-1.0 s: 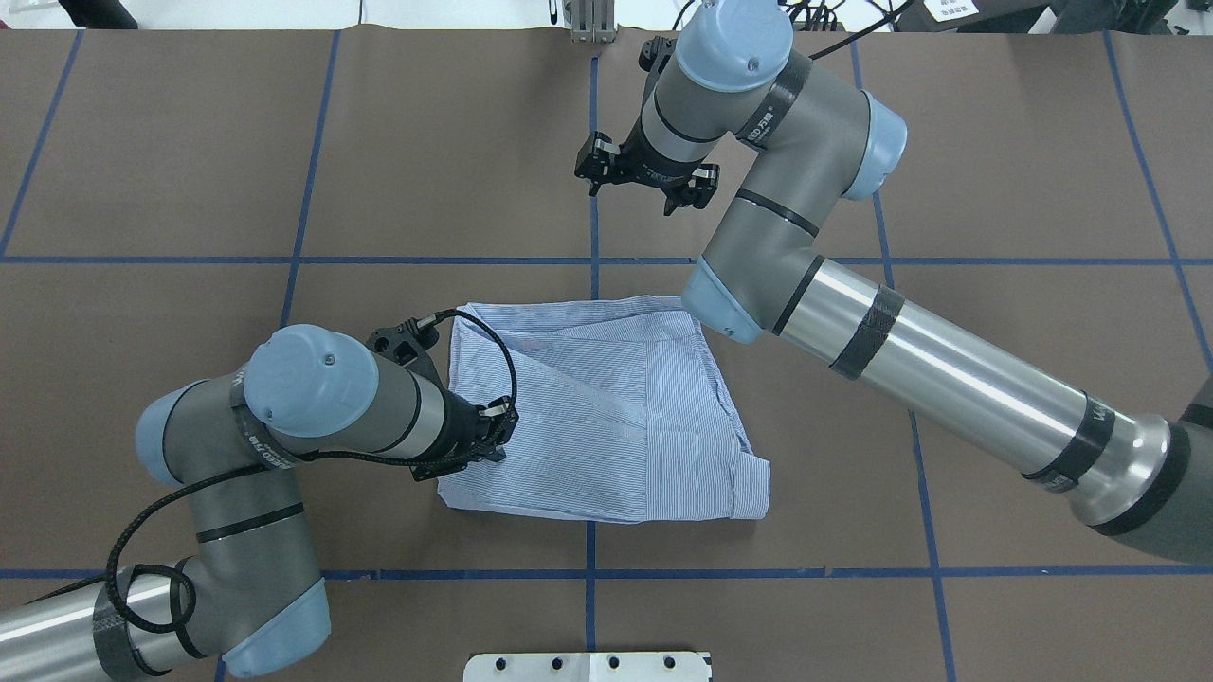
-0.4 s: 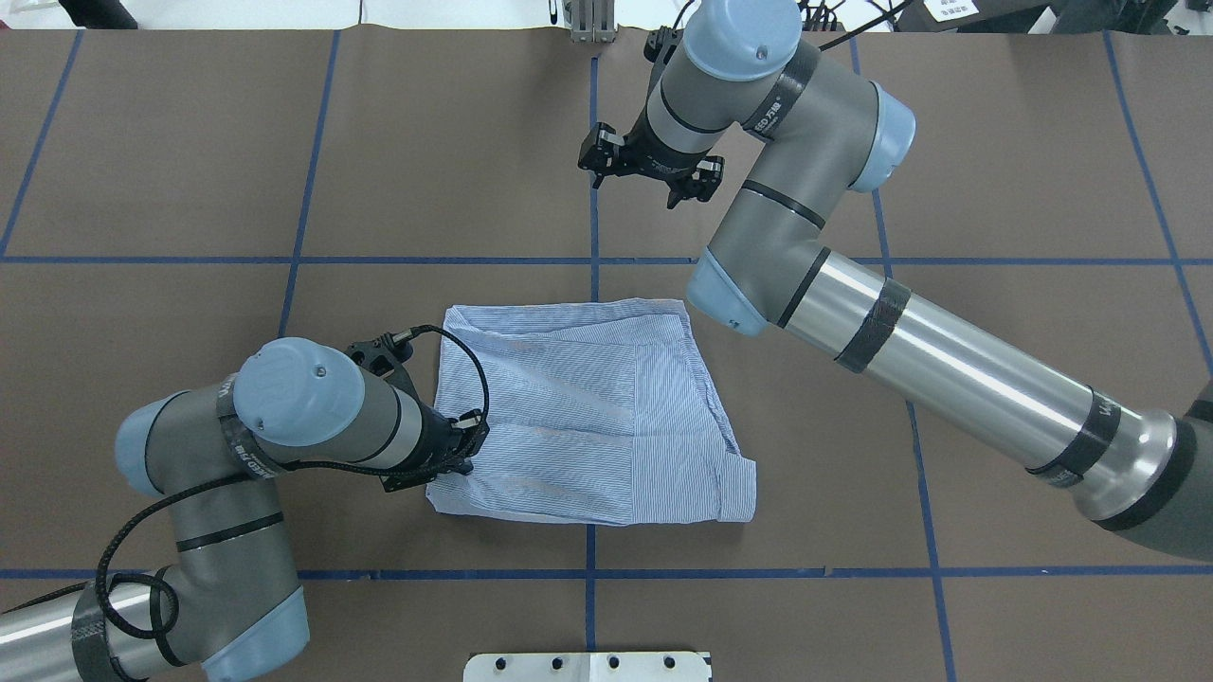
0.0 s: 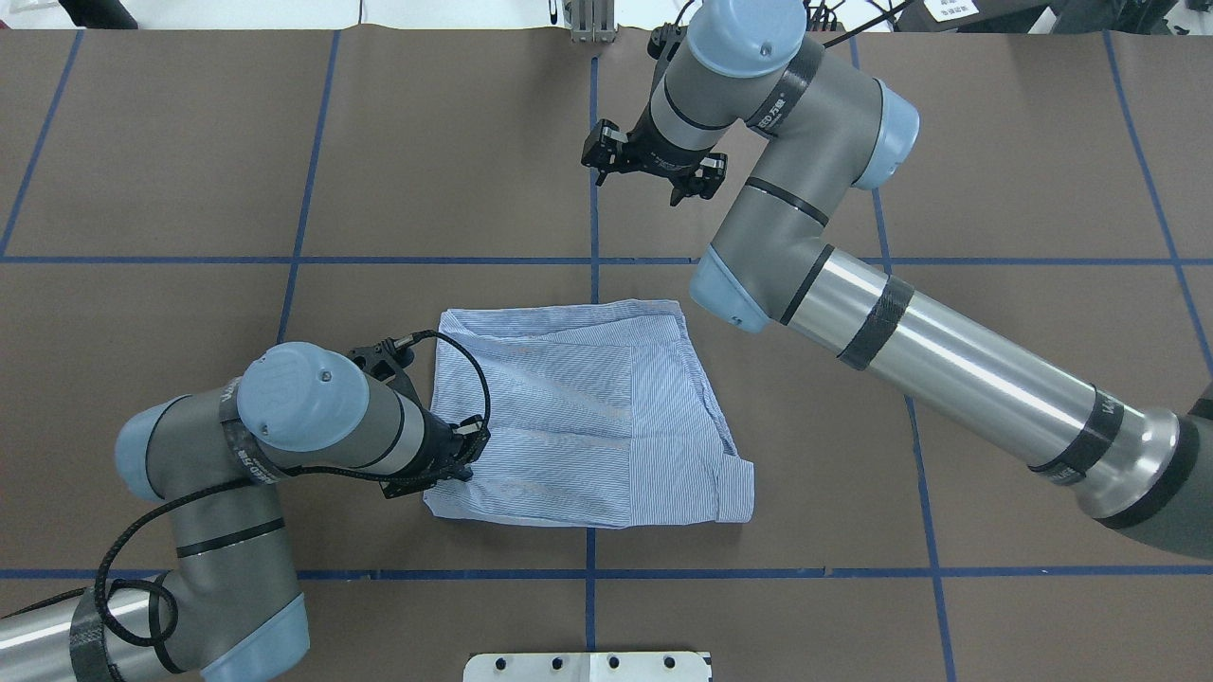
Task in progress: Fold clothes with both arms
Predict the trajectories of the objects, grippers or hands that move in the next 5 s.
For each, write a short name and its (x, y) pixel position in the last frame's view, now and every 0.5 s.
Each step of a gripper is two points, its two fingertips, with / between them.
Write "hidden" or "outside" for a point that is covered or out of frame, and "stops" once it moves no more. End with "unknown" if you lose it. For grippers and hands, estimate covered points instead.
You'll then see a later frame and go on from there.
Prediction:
robot's left gripper: (466, 470)/(466, 469) (447, 446)/(475, 428) (336, 323)/(410, 294) (134, 181)/(222, 178) outside outside outside outside outside outside outside
robot's right gripper: (602, 180)/(670, 198) (632, 166)/(701, 185) (766, 164)/(841, 169) (945, 139)/(1019, 136) (1122, 169)/(1191, 153) outside outside outside outside outside outside

